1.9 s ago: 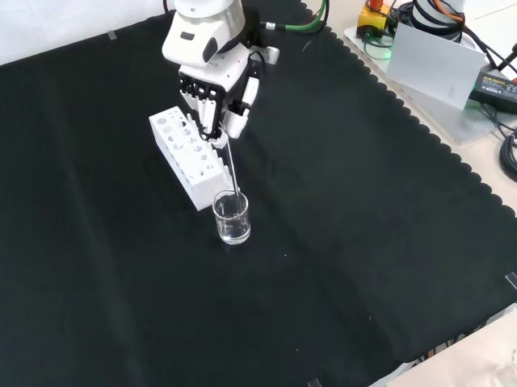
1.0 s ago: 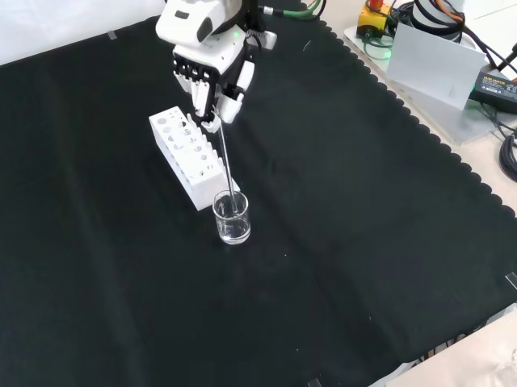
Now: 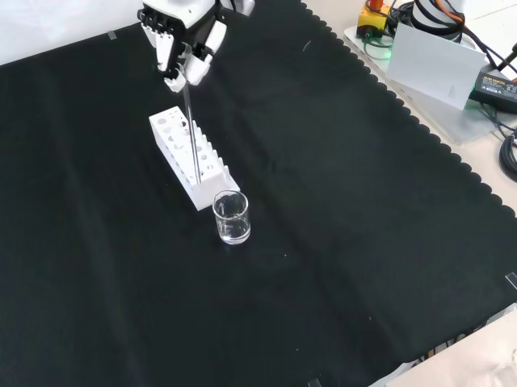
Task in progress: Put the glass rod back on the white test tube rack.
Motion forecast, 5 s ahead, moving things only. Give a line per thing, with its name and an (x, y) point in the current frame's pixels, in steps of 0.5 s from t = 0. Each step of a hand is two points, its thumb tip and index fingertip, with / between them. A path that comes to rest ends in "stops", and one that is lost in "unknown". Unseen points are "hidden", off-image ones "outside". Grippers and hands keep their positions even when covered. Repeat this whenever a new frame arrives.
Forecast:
glass rod: (191, 126) (179, 111) (164, 92) (152, 74) (148, 61) (149, 54) (153, 50) (158, 48) (162, 52) stops
white five-fingered robot hand: (192, 81)/(178, 89) (179, 65)/(165, 71) (165, 45)/(150, 50) (154, 28)/(139, 32) (149, 15)/(135, 18) (150, 6)/(136, 8) (155, 4)/(141, 4) (159, 4)/(146, 5) (162, 9)/(149, 10) stops

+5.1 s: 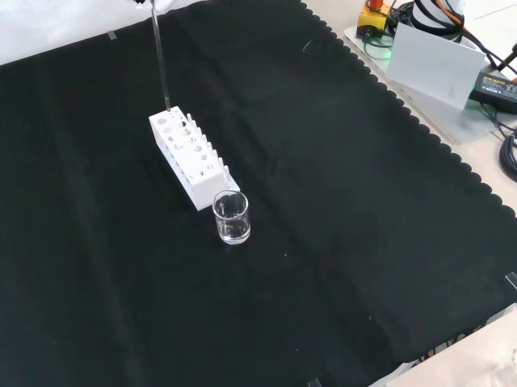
glass rod: (160, 53) (159, 67) (158, 77) (157, 77) (156, 76) (159, 80) (162, 87) (162, 96) (162, 108) (164, 114) (166, 115)
white five-fingered robot hand: (160, 10)/(146, 11) (157, 24)/(143, 27) (156, 35)/(142, 37) (154, 35)/(140, 38) (153, 34)/(139, 37) (156, 39)/(142, 42) (159, 46)/(145, 49) (157, 55)/(143, 59) (156, 68)/(143, 73) (157, 76)/(145, 80) (162, 76)/(147, 81)

